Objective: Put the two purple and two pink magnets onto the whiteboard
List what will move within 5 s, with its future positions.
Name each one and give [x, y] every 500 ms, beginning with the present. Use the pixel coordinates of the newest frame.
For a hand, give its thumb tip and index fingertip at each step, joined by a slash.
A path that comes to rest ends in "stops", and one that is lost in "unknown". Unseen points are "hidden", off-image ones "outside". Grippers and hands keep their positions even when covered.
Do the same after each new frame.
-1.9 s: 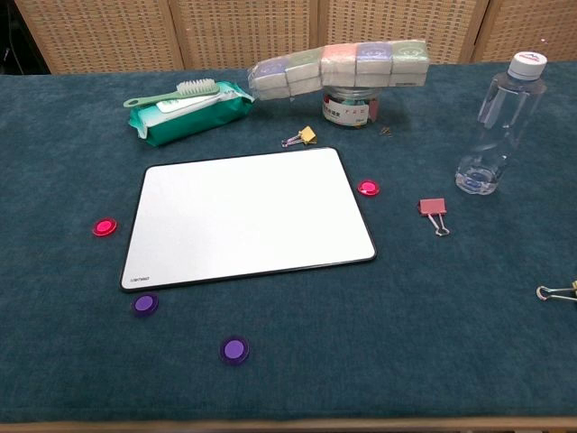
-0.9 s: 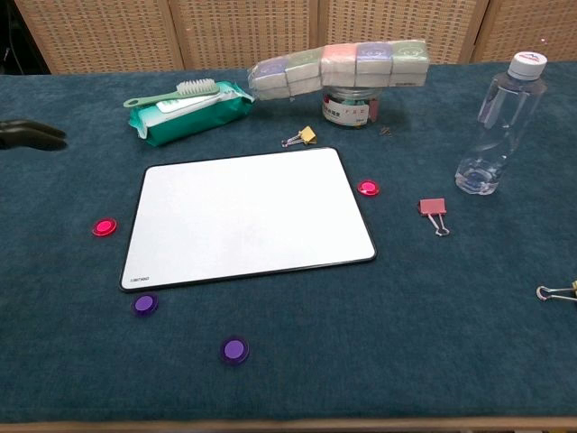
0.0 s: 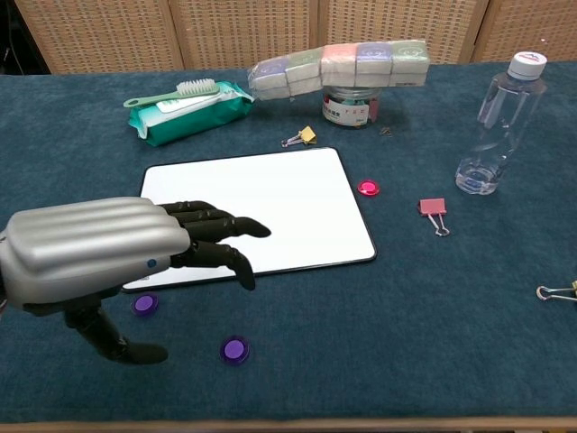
purple round magnet: [234, 350] [234, 350] [234, 350] [234, 350] [231, 351] [232, 346] [223, 270] [190, 242] stops
left robot hand: [166, 354]/[251, 288] [199, 365]/[271, 316] [213, 371]/[272, 332] [217, 367]/[272, 332] [217, 365]/[254, 340] [220, 359]/[248, 339] [211, 283]/[237, 261] [182, 253]/[204, 230] [175, 248]/[213, 211] [138, 288]/[193, 252] [126, 316]/[183, 284]

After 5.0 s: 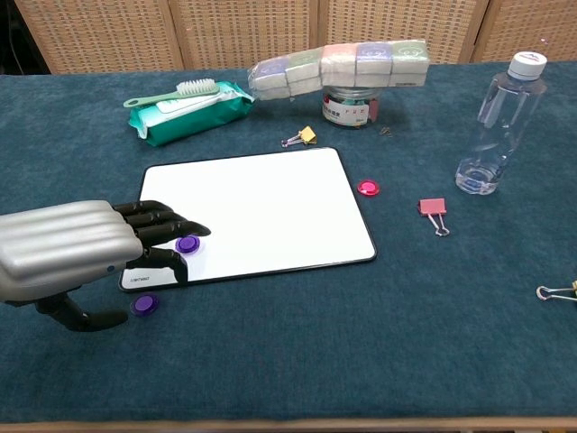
purple round magnet: [144, 305] [144, 305] [145, 305] [148, 303] [147, 300] [148, 278] [165, 220] [182, 212] [187, 214] [190, 218] [190, 219]
left robot hand: [126, 316]/[183, 284] [130, 320]/[181, 289] [137, 320]/[179, 295] [142, 318]/[178, 298] [137, 312]/[167, 295] [137, 290]/[165, 274] [158, 232]/[180, 216] [175, 223]/[195, 208] [181, 226]/[200, 211] [173, 218]/[200, 192] [106, 221]/[137, 189]

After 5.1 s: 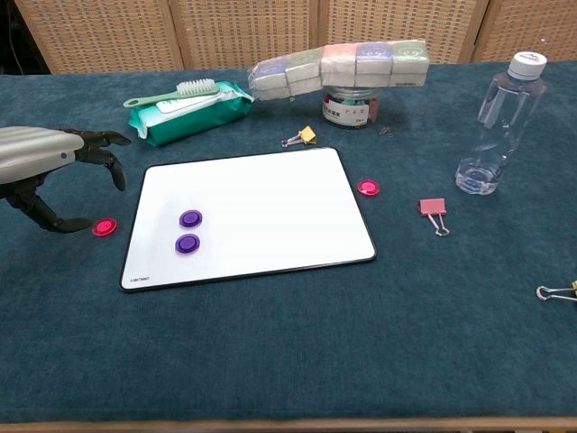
pink round magnet: [105, 227] [105, 227] [103, 228] [99, 232] [107, 219] [170, 197] [238, 210] [261, 227] [270, 235] [273, 238] [273, 238]
left robot hand: [90, 223]/[122, 189] [88, 237]/[114, 206] [93, 243]/[116, 215] [94, 243]/[109, 224] [102, 230]/[117, 211] [164, 209]/[180, 190] [231, 222]/[248, 203] [255, 238]/[271, 220] [263, 247]/[279, 228] [261, 244]/[287, 212] [177, 180]/[212, 101]

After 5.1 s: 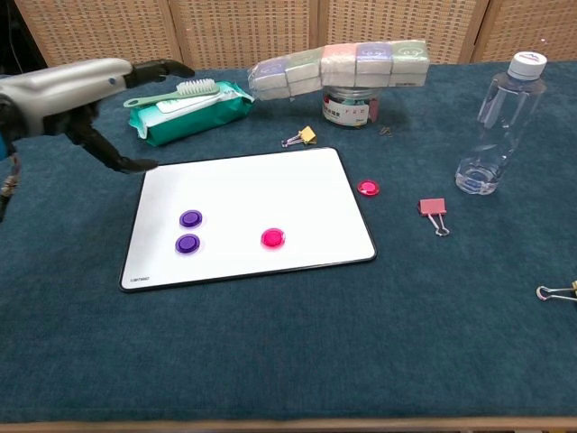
left robot hand: [156, 164]/[193, 75] [7, 133]/[30, 28] outside outside outside outside outside outside outside outside outside
right robot hand: outside outside outside [464, 152]/[400, 39] [421, 170]/[370, 96] [404, 185]/[369, 133] [393, 191]/[367, 149] [380, 196]/[361, 160] [371, 196]/[356, 166] [370, 195]/[358, 170] [373, 199]/[361, 176]

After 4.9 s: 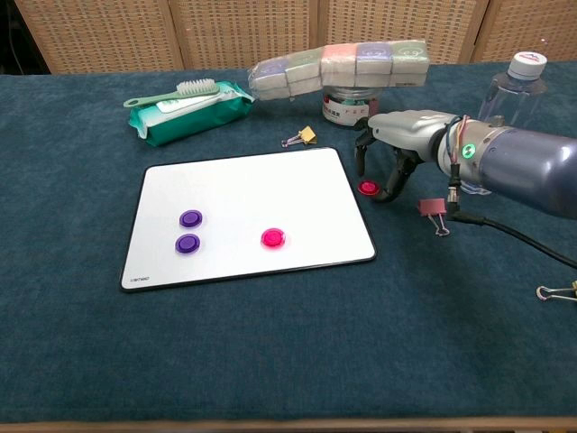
pink round magnet: [368, 188] [368, 188] [371, 189] [366, 187] [329, 181] [289, 197] [274, 205] [265, 207] [263, 211] stops
right robot hand: [373, 198]/[361, 175] [373, 199]/[362, 179] [373, 199]/[366, 182] [371, 198]/[362, 180] [334, 192]/[325, 173] [293, 209]/[287, 189] [278, 217]/[272, 196] [268, 219]/[263, 199] [266, 222]/[259, 201] [268, 215]/[257, 190] [309, 179]/[285, 120]

